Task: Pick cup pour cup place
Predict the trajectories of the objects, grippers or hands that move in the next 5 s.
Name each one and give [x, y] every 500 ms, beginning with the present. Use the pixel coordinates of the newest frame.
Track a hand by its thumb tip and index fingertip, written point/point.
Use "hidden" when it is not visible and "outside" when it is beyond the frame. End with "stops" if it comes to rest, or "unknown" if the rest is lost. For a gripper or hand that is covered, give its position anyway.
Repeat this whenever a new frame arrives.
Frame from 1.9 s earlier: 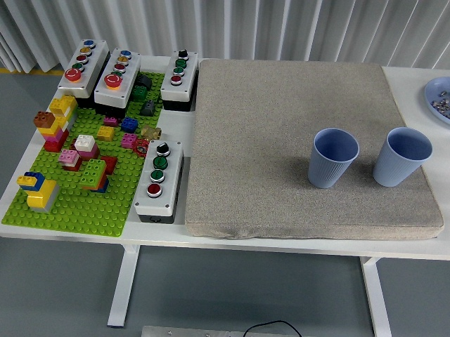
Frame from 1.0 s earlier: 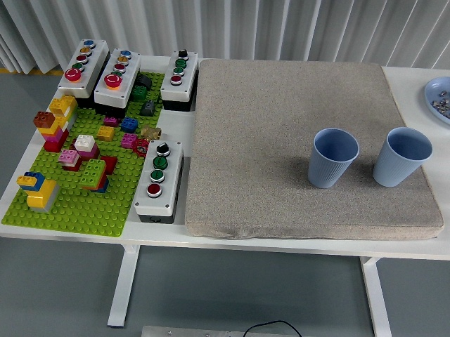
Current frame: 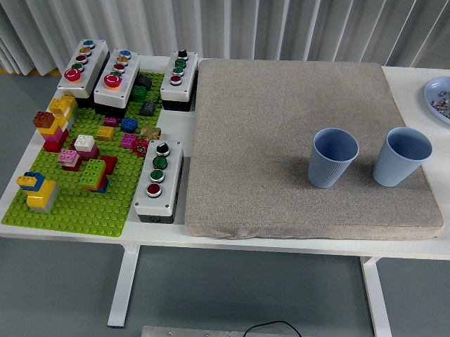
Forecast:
right robot hand: outside outside outside [444, 164]/[449, 149] [429, 166]/[445, 148] [416, 168]/[437, 148] [406, 171]/[428, 151] [400, 170]/[421, 151] [391, 166]/[412, 146] [389, 163]/[408, 143] [386, 161]/[404, 140]

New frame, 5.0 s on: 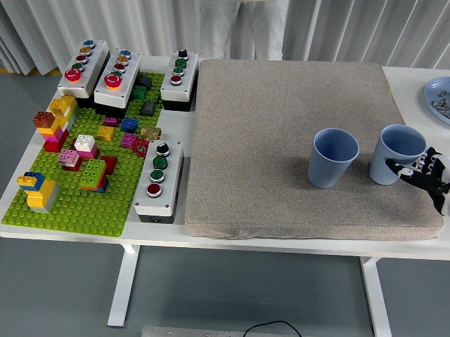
blue plastic cup: [397, 154] [397, 154] [397, 153] [399, 153] [401, 152] [403, 147] [403, 138] [401, 129] [396, 122] [385, 120] [381, 118]
right robot hand: [386, 161]/[404, 140] [385, 161]/[404, 140] [385, 159]/[403, 138] [387, 158]/[406, 138] [390, 157]/[408, 137] [392, 153]/[410, 132] [388, 147]/[408, 123] [385, 142]/[404, 114] [378, 140]/[398, 107] [369, 141]/[389, 102] [366, 139]/[385, 99]

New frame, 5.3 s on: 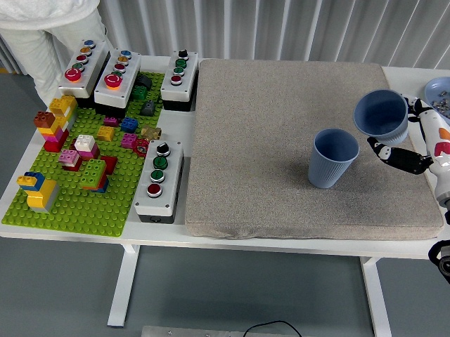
blue plastic cup: [382, 117] [374, 118] [371, 119] [375, 117] [373, 117] [369, 119] [369, 119] [371, 116] [374, 113] [376, 111] [378, 109]
right robot hand: [368, 139]/[387, 97] [361, 143]/[378, 97] [359, 144]/[375, 96] [363, 142]/[379, 93] [363, 143]/[377, 92] [361, 144]/[370, 93] [362, 144]/[369, 92] [365, 140]/[371, 89] [369, 137]/[374, 85] [371, 134]/[375, 83] [373, 133]/[377, 81]

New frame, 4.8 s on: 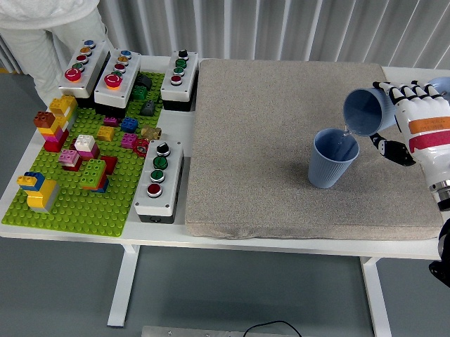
blue plastic cup: [375, 111] [382, 106] [378, 109] [376, 109] [371, 109] [361, 112] [352, 113] [356, 111] [360, 117] [362, 116] [364, 111]
right robot hand: [371, 135]/[373, 84] [378, 130]/[382, 78] [372, 132]/[378, 81] [370, 133]/[376, 82] [365, 134]/[372, 82] [356, 138]/[363, 86] [347, 140]/[352, 86] [352, 138]/[358, 84] [355, 142]/[360, 90] [359, 141]/[361, 89] [362, 135]/[361, 83]

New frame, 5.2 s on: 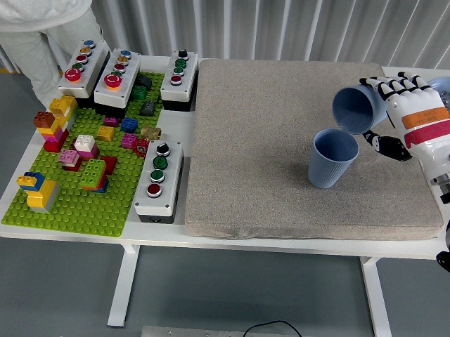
blue plastic cup: [364, 108] [368, 106] [371, 104] [371, 104] [372, 104] [373, 103] [381, 98] [405, 103] [408, 124] [404, 132] [405, 131]
right robot hand: [364, 132]/[360, 80] [367, 130]/[364, 79] [369, 127]/[368, 76] [369, 127]/[368, 76] [369, 127]/[369, 76] [370, 127]/[371, 75] [373, 122]/[386, 72] [391, 117]/[413, 84] [401, 127]/[420, 112] [402, 131]/[420, 121] [399, 132]/[418, 120]
human hand on the left: outside outside outside outside outside outside outside [123, 32]/[119, 39] [224, 46]/[220, 54] [329, 54]/[323, 63] [422, 63]/[412, 69]

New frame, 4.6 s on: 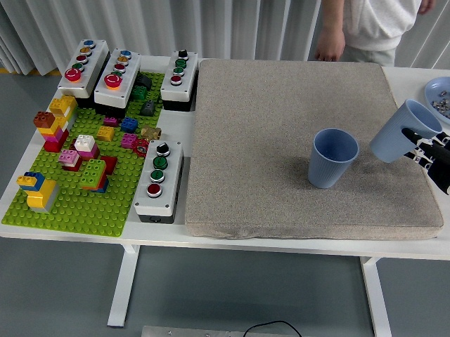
blue plastic cup: [405, 131] [405, 131] [394, 148] [388, 150] [387, 151] [386, 154] [385, 155] stops
right robot hand: [402, 130]/[420, 121] [399, 132]/[417, 119] [384, 153]/[403, 135] [378, 156]/[396, 137] [376, 158]/[395, 139] [375, 161]/[393, 140] [374, 163]/[392, 142] [374, 166]/[393, 144] [373, 167]/[393, 144] [374, 167]/[395, 142] [377, 168]/[401, 142]
human hand on the left: [342, 53]/[335, 62] [442, 66]/[432, 71] outside outside outside outside outside outside outside outside outside

